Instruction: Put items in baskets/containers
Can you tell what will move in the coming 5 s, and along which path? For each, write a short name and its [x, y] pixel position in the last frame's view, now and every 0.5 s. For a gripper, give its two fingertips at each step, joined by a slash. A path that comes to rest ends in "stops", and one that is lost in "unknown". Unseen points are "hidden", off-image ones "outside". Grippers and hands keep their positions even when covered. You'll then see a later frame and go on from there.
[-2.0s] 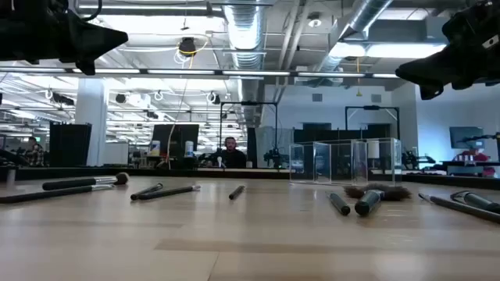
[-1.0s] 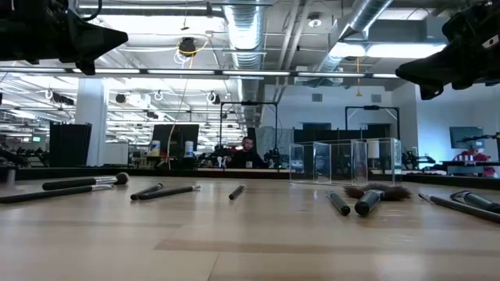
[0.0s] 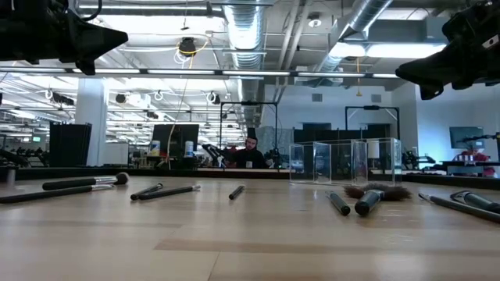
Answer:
robot's left gripper: [126, 38]/[126, 38] [126, 38]/[126, 38] [126, 38]/[126, 38] [126, 38]/[126, 37] [125, 29]/[125, 29] [139, 41]/[138, 34] [174, 63]/[177, 56] [186, 66]/[191, 61] [190, 56]/[195, 49] stops
robot's right gripper: [399, 70]/[395, 73] [399, 70]/[395, 73] [399, 70]/[395, 73] [399, 70]/[395, 73] [401, 70]/[397, 72] [395, 68]/[392, 70] [394, 32]/[392, 37] [385, 46]/[384, 51] outside/[372, 20] outside [460, 185]/[480, 191]

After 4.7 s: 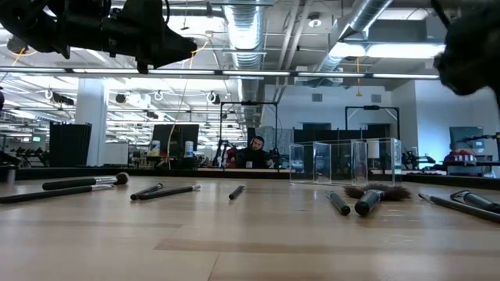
flat foundation brush with black handle: [478, 201] [476, 200] [468, 191] [459, 180] [398, 118] [369, 131] [366, 137] [364, 143] [362, 148] stops
robot's left gripper: [191, 54]/[196, 47] [191, 54]/[196, 47] [191, 54]/[196, 47] [191, 54]/[196, 47] [191, 54]/[196, 47] [191, 54]/[196, 47] [165, 124]/[170, 120] [122, 157]/[127, 156] [100, 178]/[105, 175] [111, 177]/[117, 174] [120, 186]/[122, 186]
robot's right gripper: outside [440, 199]/[459, 204] [443, 209]/[447, 209] [425, 176]/[426, 176] [359, 68]/[360, 68] [352, 115]/[354, 115] [349, 140]/[354, 139] [333, 96]/[343, 96] stops

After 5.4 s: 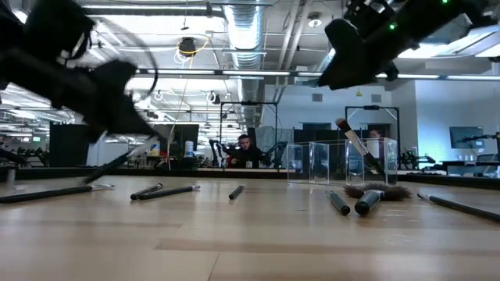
round-headed makeup brush: [123, 159] [142, 130] [161, 101] [180, 72] [194, 64] [287, 91] [303, 133] [301, 141] [300, 148] stops
robot's left gripper: [165, 123]/[165, 122] [192, 58]/[192, 58] [202, 31]/[202, 31] [202, 33]/[202, 32] [201, 39]/[202, 32] [200, 56]/[200, 43] [197, 60]/[197, 49] [194, 101]/[194, 91] [193, 123]/[196, 115] [197, 98]/[201, 90] [198, 95]/[202, 87]
robot's right gripper: [315, 83]/[326, 86] [251, 74]/[258, 83] [195, 42]/[201, 53] [183, 45]/[186, 49] [196, 38]/[198, 40] [280, 78]/[282, 78] [293, 118]/[295, 118] [289, 129]/[295, 128] [309, 71]/[316, 82] [417, 162]/[433, 171] [417, 208]/[434, 209]

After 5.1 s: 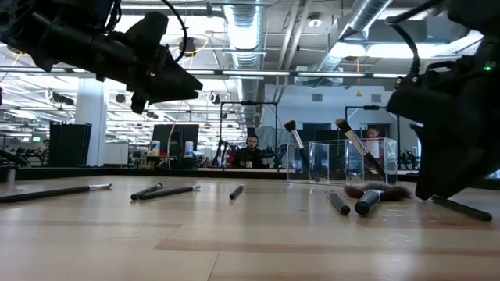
thin black makeup brush: [455, 206] [455, 198] [455, 198] [455, 198] [455, 198] [455, 198] [455, 198] [455, 198] [455, 198] [451, 185] [425, 110]
robot's left gripper: [198, 95]/[202, 88] [199, 95]/[202, 87] [199, 94]/[202, 87] [199, 94]/[203, 86] [199, 92]/[203, 83] [200, 91]/[204, 83] [200, 91]/[204, 83] [199, 83]/[201, 72] [199, 82]/[200, 71] [199, 82]/[200, 71] [204, 49]/[203, 35]
robot's right gripper: [415, 209]/[429, 208] [400, 203]/[403, 202] [413, 210]/[420, 204] [428, 181]/[434, 176] [427, 163]/[431, 161] [413, 148]/[419, 150] [412, 148]/[417, 150] [419, 179]/[421, 182] [409, 194]/[412, 193] [404, 204]/[406, 203] [373, 84]/[373, 85]

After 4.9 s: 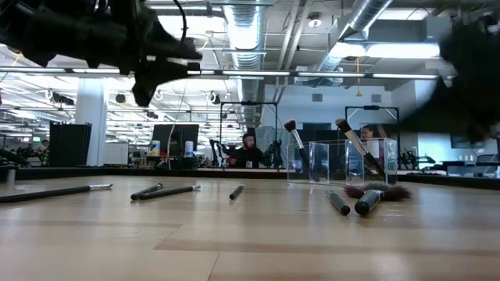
thin black makeup brush: [441, 132] [360, 21] [333, 30] hidden hidden hidden hidden hidden hidden hidden [250, 31]
robot's left gripper: [202, 67]/[202, 54] [227, 40]/[225, 25] [226, 15]/outside [246, 6]/outside [265, 21]/[265, 8] [263, 17]/[263, 5] [262, 14]/[262, 1] [262, 7]/[262, 6] [262, 11]/[262, 10] [258, 29]/[258, 28] [258, 35]/[258, 34]
robot's right gripper: [382, 124]/[382, 125] [308, 4]/[308, 5] [295, 31]/[295, 31] outside outside outside outside outside outside outside [241, 3]/[246, 16]

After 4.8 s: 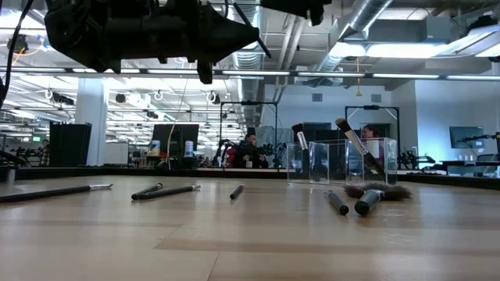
thin black makeup brush: [248, 26] [252, 40] [259, 50] [326, 7] [349, 83] [341, 105] [336, 141] [331, 152] [330, 156] stops
robot's left gripper: [258, 35]/[258, 34] [258, 37]/[258, 36] [258, 59]/[258, 55] [257, 61]/[259, 53] [257, 61]/[259, 52] [256, 62]/[258, 54] [257, 62]/[259, 54] [245, 83]/[246, 73] [141, 144]/[144, 139] [96, 183]/[97, 181] [98, 194]/[100, 194]
robot's right gripper: outside/[258, 2] [229, 17]/[235, 27] [239, 27]/[240, 27] outside [348, 94]/[348, 94] [326, 90]/[326, 91] [322, 129]/[324, 130] [313, 86]/[318, 91] [334, 28]/[334, 45] [337, 26]/[336, 41] [337, 26]/[336, 41]

